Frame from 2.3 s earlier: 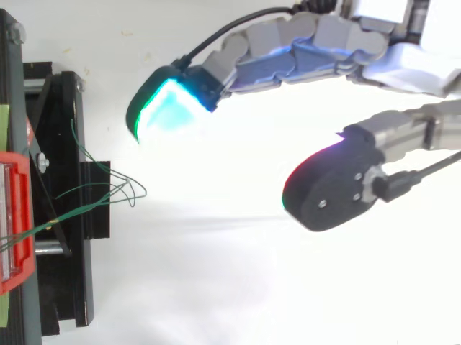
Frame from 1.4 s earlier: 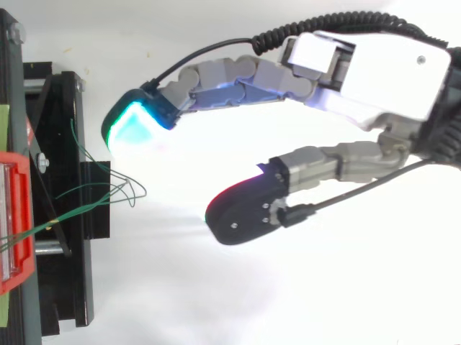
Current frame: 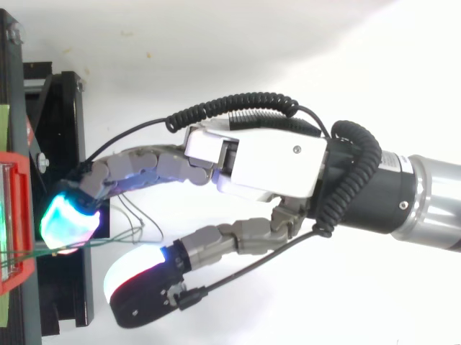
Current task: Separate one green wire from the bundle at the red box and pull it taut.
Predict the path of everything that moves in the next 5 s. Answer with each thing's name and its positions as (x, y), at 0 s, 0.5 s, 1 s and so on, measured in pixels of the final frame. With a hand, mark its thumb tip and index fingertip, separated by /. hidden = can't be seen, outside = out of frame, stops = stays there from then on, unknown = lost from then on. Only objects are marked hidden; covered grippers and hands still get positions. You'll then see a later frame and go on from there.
green wire: (108, 239) (113, 274) (114, 272) (114, 264) (118, 258) (126, 255) (137, 250) (143, 256) (144, 268) (147, 280) (149, 292)
green wire: (95, 243) (101, 277) (101, 277) (100, 269) (105, 267) (112, 266) (120, 264) (125, 270) (127, 282) (128, 293) (129, 304)
green wire: (97, 243) (102, 279) (101, 278) (100, 270) (105, 268) (112, 267) (120, 265) (125, 272) (128, 285) (130, 298) (133, 311)
robot hand: (110, 300)/(58, 249) (97, 330)/(52, 281) (92, 339)/(52, 290) (84, 339)/(52, 290) (105, 322)/(83, 279) (109, 317)/(90, 275) (103, 317)/(90, 275) (104, 332)/(94, 285) (104, 341)/(98, 298) (100, 340)/(99, 309) (95, 338)/(101, 320)

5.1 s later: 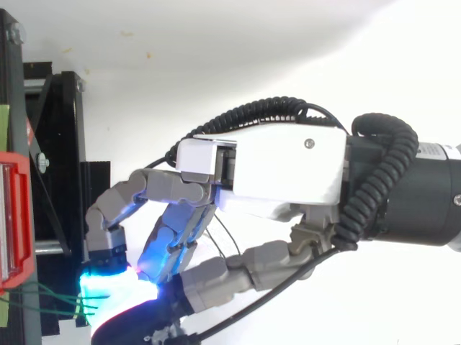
green wire: (150, 294) (151, 293) (151, 289) (151, 285) (151, 271) (151, 261) (151, 258) (152, 256) stops
green wire: (130, 306) (133, 306) (132, 304) (132, 303) (131, 299) (131, 296) (131, 294) (131, 297) (131, 297) (131, 293) (131, 293)
green wire: (133, 314) (136, 313) (135, 312) (136, 310) (136, 307) (137, 305) (137, 303) (137, 310) stops
robot hand: (94, 338)/(101, 322) (90, 337)/(101, 322) (92, 336)/(101, 320) (95, 335)/(104, 317) (94, 326)/(106, 308) (94, 320)/(108, 302) (95, 318)/(108, 300) (89, 307)/(108, 298) (96, 315)/(107, 298) (89, 303)/(108, 298) (90, 303)/(109, 297)

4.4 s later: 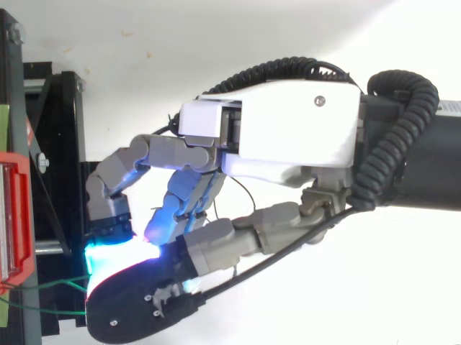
green wire: (153, 253) (152, 253) (151, 254) (152, 253) (152, 252) (153, 251) (153, 251) (153, 251) (157, 222) (162, 194) (167, 169)
green wire: (131, 293) (131, 293) (131, 293) (131, 293) (130, 292) (130, 291) (130, 292) (130, 292) (128, 260) (127, 228) (122, 205)
green wire: (137, 308) (137, 307) (137, 307) (136, 306) (136, 306) (135, 305) (135, 304) (135, 303) (135, 283) (135, 262) (131, 248)
robot hand: (89, 303)/(107, 298) (90, 303)/(109, 297) (90, 302)/(110, 296) (89, 298)/(110, 296) (86, 292)/(109, 295) (85, 291)/(109, 295) (86, 293)/(108, 296) (87, 295)/(108, 298) (106, 260)/(123, 260) (125, 225)/(137, 223) (142, 196)/(151, 189)

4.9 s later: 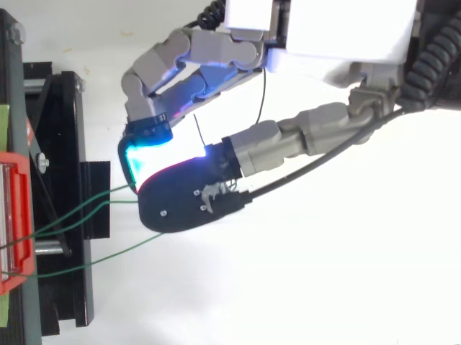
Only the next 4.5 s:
green wire: (166, 171) (170, 159) (184, 188) (187, 235) (173, 265) (167, 270) stops
green wire: (126, 202) (106, 216) (92, 216) (87, 214) stops
green wire: (135, 246) (111, 258) (100, 259) (98, 255) stops
robot hand: (140, 197)/(149, 193) (151, 194)/(157, 172) (171, 215)/(178, 196) (178, 253)/(185, 250) (162, 283)/(164, 293) (155, 287)/(156, 299) stops

